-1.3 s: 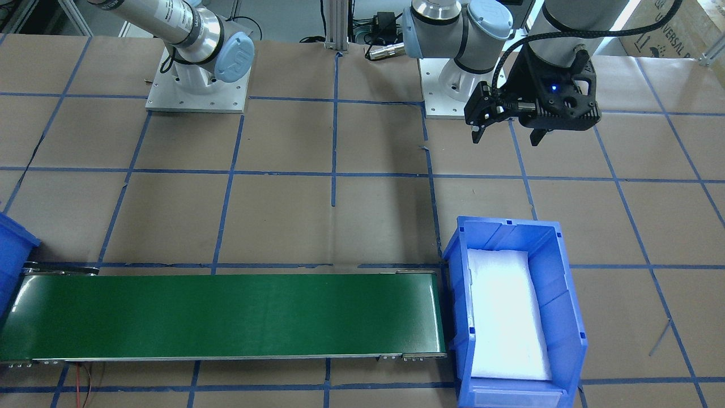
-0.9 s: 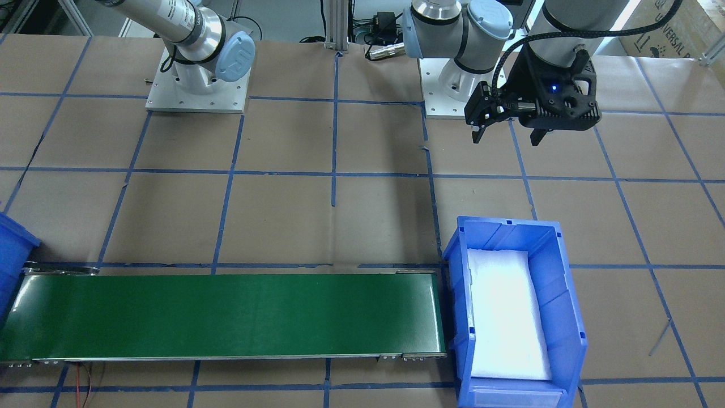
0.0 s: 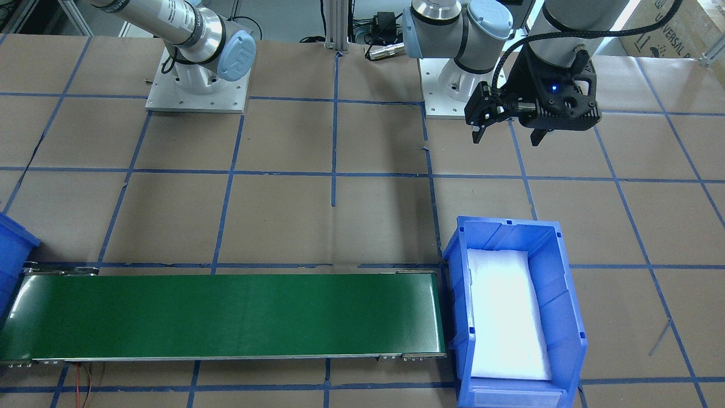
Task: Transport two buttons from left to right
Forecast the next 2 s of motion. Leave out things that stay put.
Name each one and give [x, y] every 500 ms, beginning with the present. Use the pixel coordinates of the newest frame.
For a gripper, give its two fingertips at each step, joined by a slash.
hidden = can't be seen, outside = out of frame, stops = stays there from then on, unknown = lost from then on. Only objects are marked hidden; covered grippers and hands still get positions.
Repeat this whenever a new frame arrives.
robot's right gripper: outside outside outside outside [80, 208]/[8, 221]

